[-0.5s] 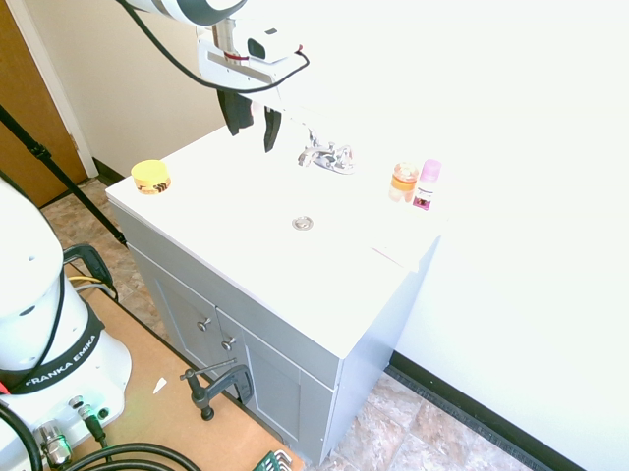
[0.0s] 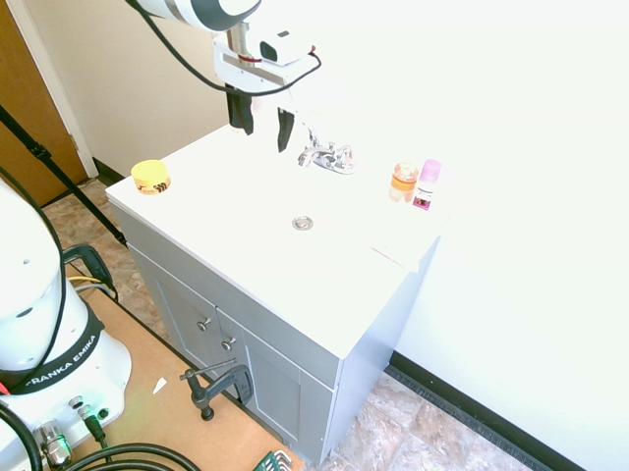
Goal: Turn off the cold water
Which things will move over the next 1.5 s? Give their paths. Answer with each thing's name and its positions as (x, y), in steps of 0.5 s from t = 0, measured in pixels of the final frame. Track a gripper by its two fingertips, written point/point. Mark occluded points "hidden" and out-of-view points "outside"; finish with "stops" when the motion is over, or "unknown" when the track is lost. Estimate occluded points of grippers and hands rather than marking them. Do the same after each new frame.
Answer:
gripper: (290, 138)/(261, 123) (348, 134)/(323, 122) (364, 145)/(339, 134) (369, 153)/(344, 144)

